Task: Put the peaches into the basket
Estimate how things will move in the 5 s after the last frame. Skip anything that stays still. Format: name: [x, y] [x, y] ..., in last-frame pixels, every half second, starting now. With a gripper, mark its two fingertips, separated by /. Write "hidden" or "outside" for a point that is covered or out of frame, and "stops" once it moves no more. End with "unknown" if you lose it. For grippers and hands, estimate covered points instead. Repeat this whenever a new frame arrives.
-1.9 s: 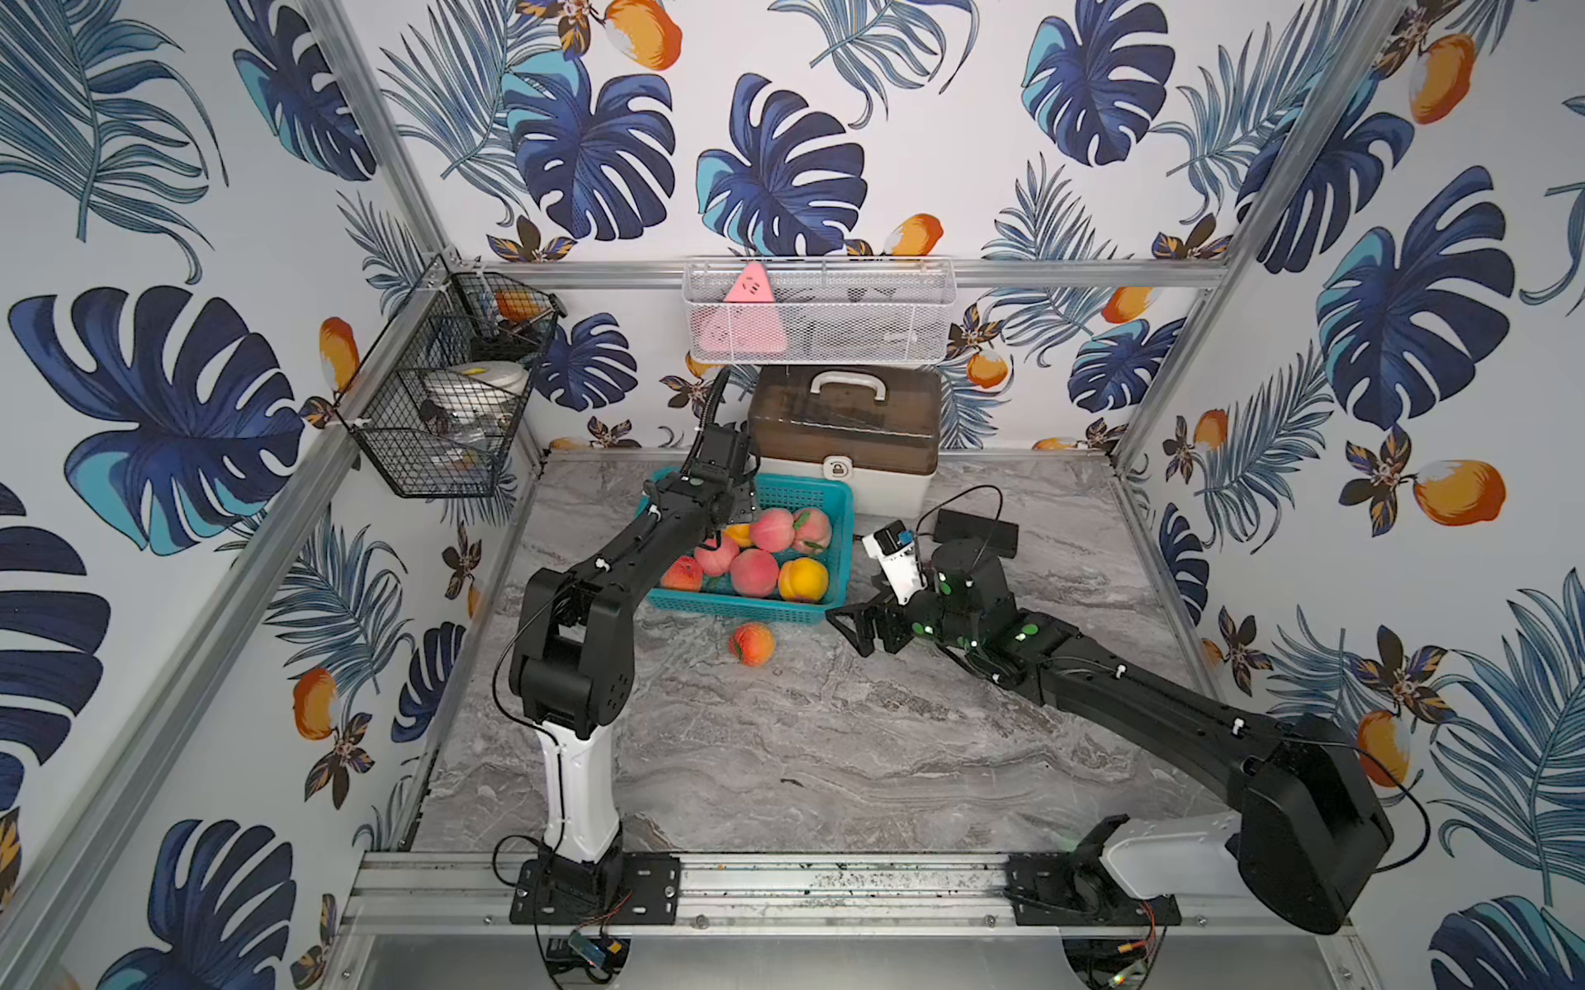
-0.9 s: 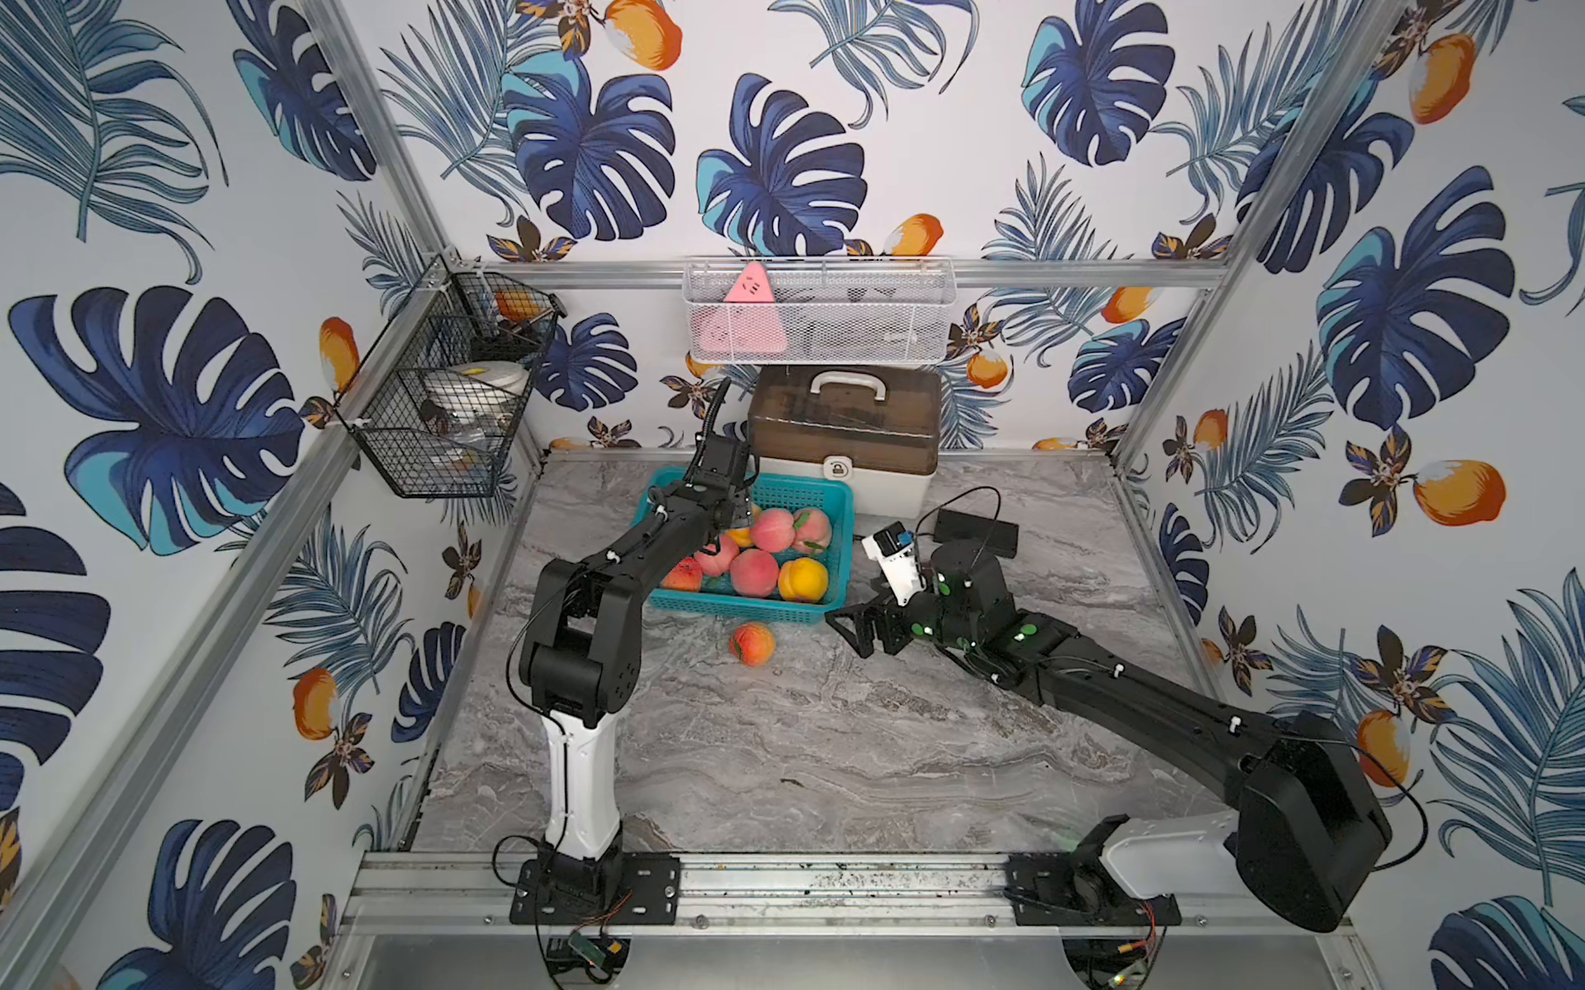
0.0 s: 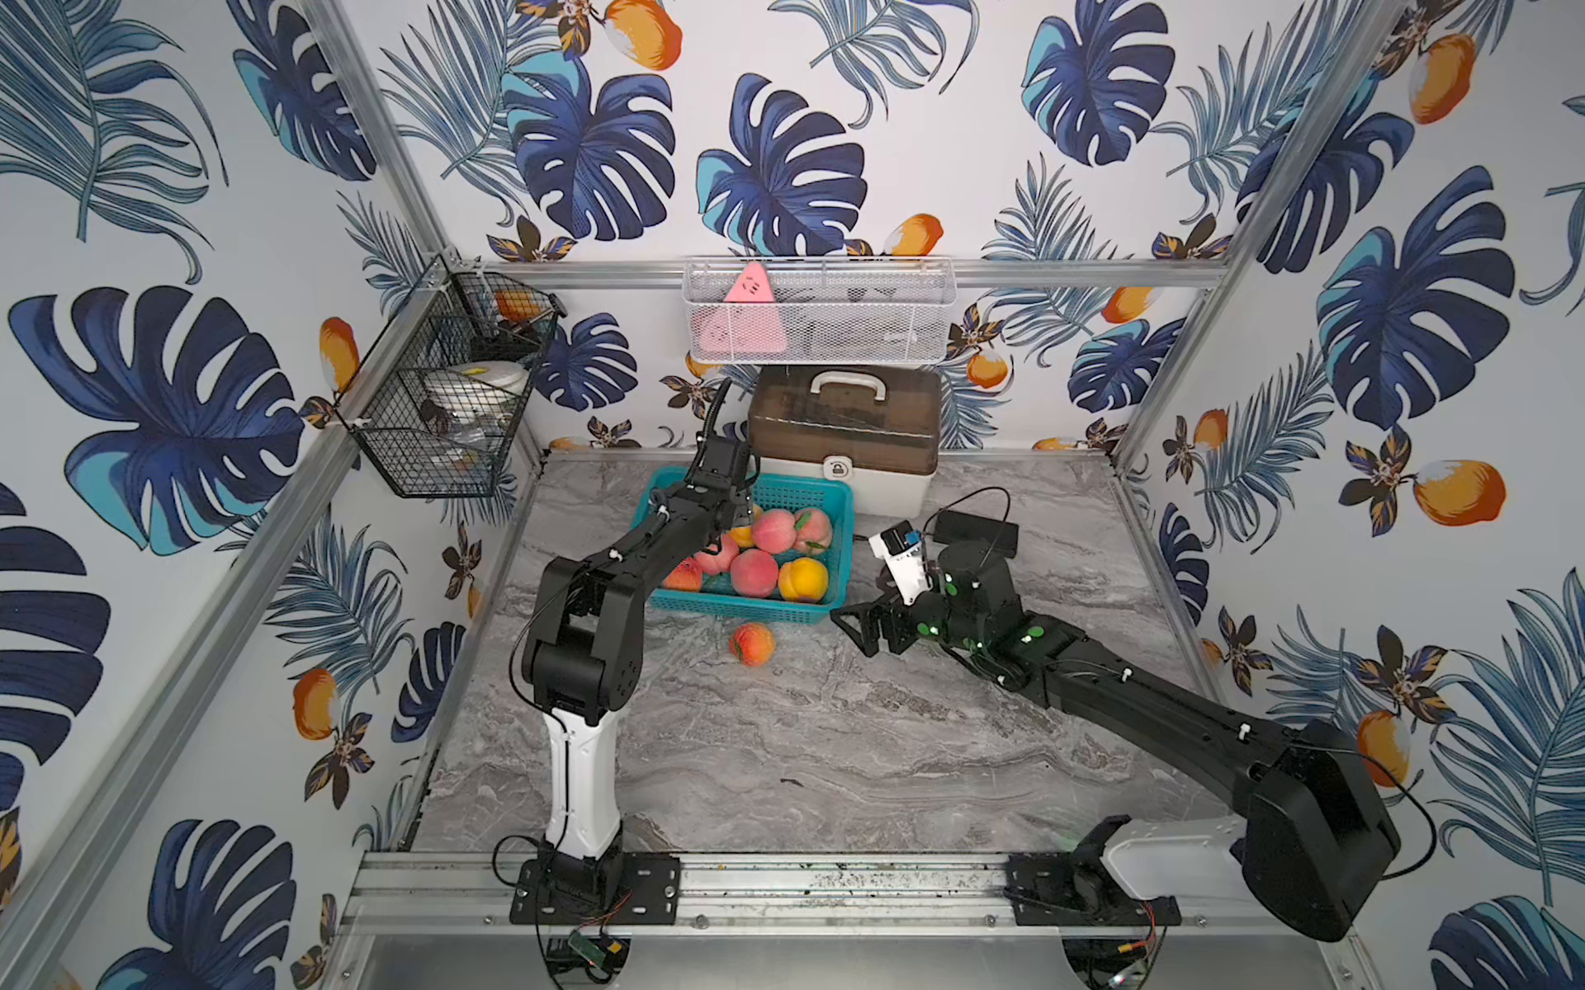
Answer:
robot's left gripper: [692, 508]/[734, 503] [691, 508]/[736, 503] [683, 501]/[740, 494] [677, 520]/[740, 516] [701, 589]/[766, 591] [711, 659]/[774, 662] [720, 659]/[781, 661] [720, 653]/[779, 655] [724, 646]/[782, 648] stops
robot's right gripper: [832, 614]/[876, 583] [839, 609]/[883, 579] [850, 605]/[895, 575] [860, 610]/[905, 578] [832, 661]/[871, 616] [829, 682]/[870, 642] [824, 687]/[866, 650] [823, 682]/[865, 644] [829, 676]/[872, 639] stops

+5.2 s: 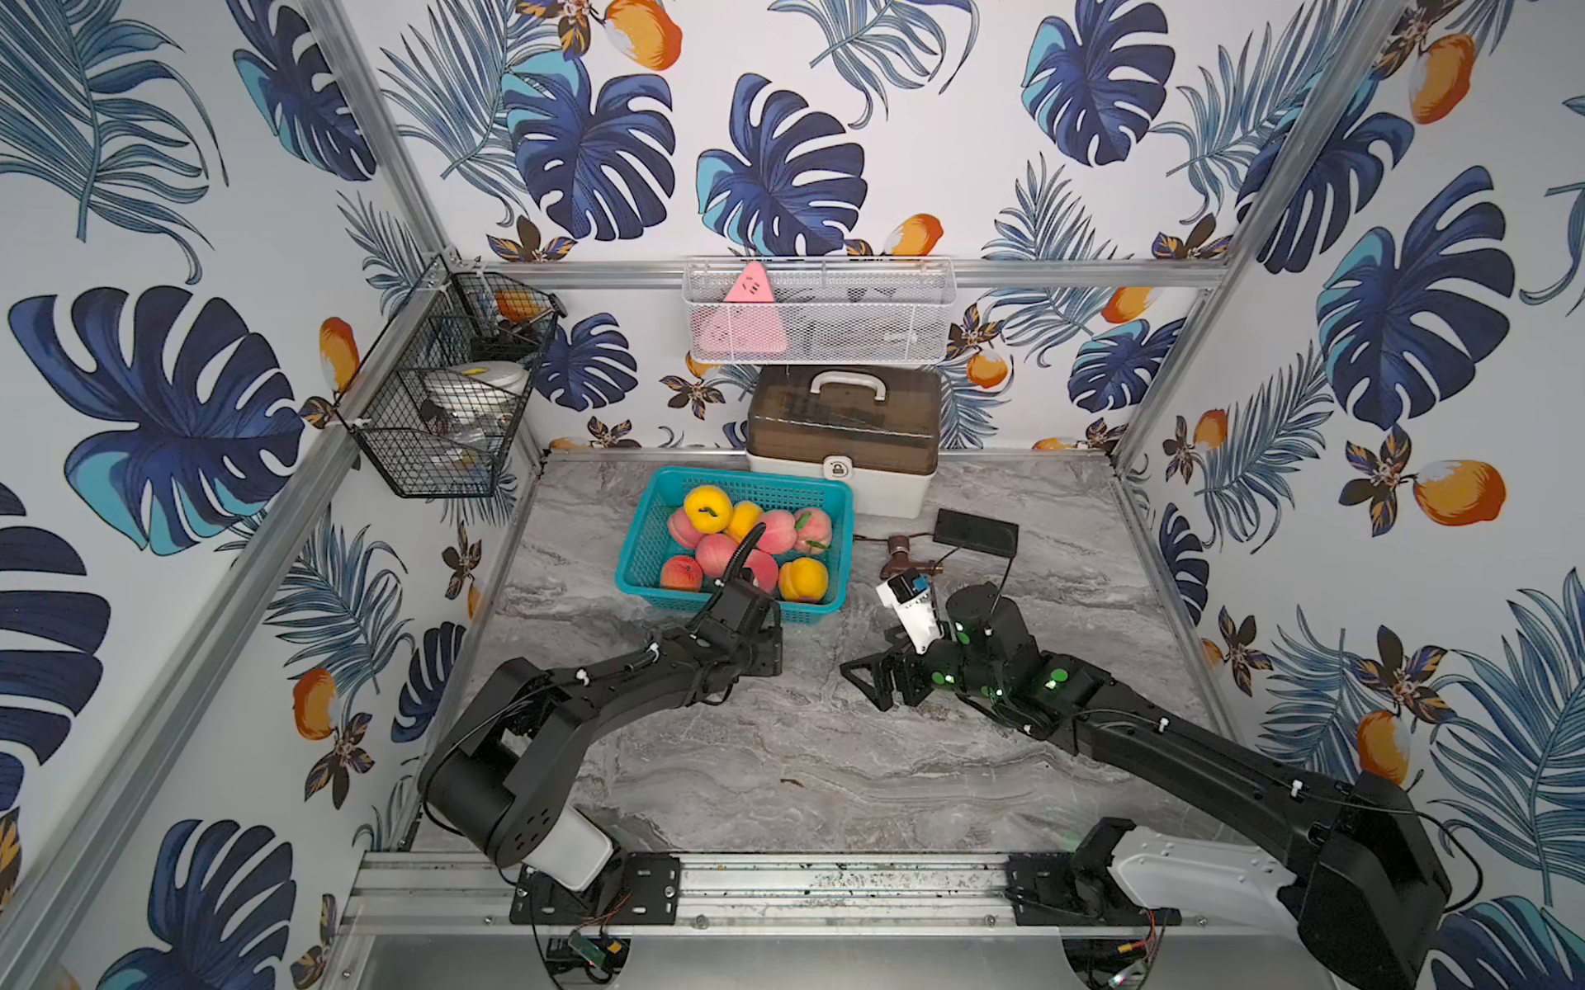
robot's left gripper: [736, 645]/[777, 647] [749, 657]/[790, 662] [753, 658]/[796, 664] [755, 622]/[800, 629] [715, 570]/[760, 570] [678, 538]/[722, 536] [658, 533]/[701, 530] [649, 531]/[691, 527] stops
robot's right gripper: [842, 669]/[884, 637] [845, 672]/[887, 639] [846, 668]/[887, 635] [832, 637]/[875, 604] [817, 604]/[861, 568] [811, 583]/[854, 546] [806, 588]/[847, 551] [810, 589]/[850, 553] [814, 586]/[855, 551] [820, 581]/[861, 547] [826, 575]/[867, 544]

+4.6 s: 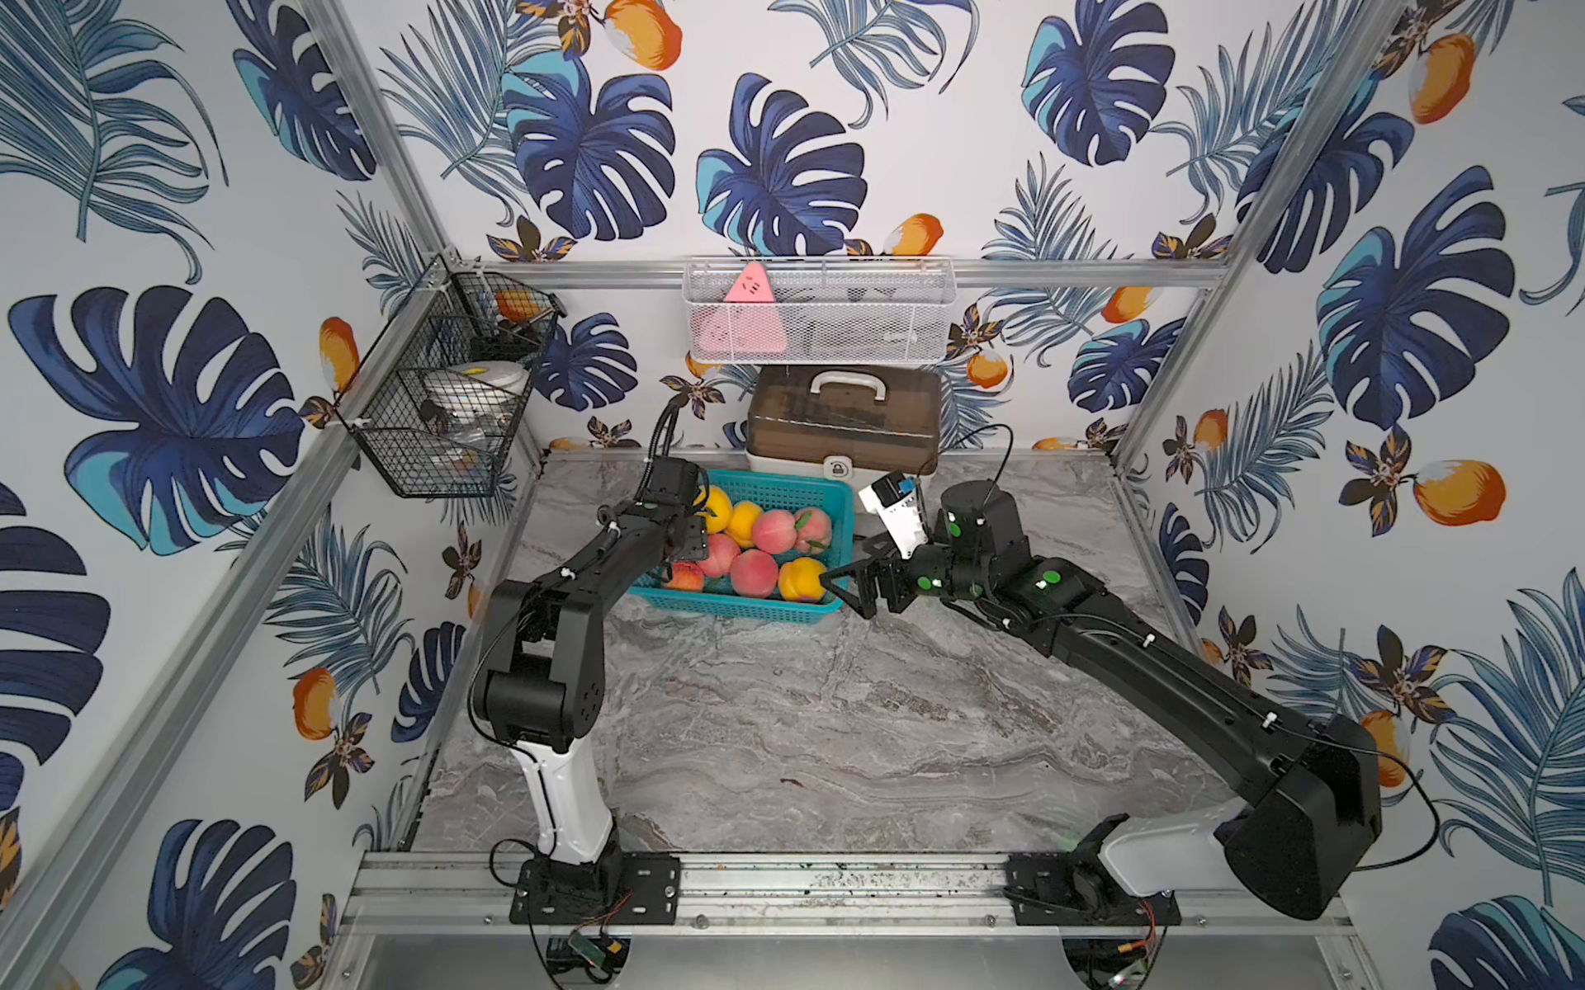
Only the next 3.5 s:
robot's left gripper: [647, 546]/[691, 542] [642, 542]/[691, 538] [634, 555]/[694, 550] [639, 571]/[702, 565] [632, 615]/[694, 606] [613, 616]/[674, 612] [619, 613]/[678, 611] [620, 601]/[680, 598]
robot's right gripper: [822, 578]/[862, 546] [827, 574]/[868, 543] [854, 571]/[902, 549] [910, 589]/[968, 581] [954, 597]/[1012, 587] [974, 591]/[1033, 586] [990, 599]/[1050, 602] [993, 588]/[1054, 593]

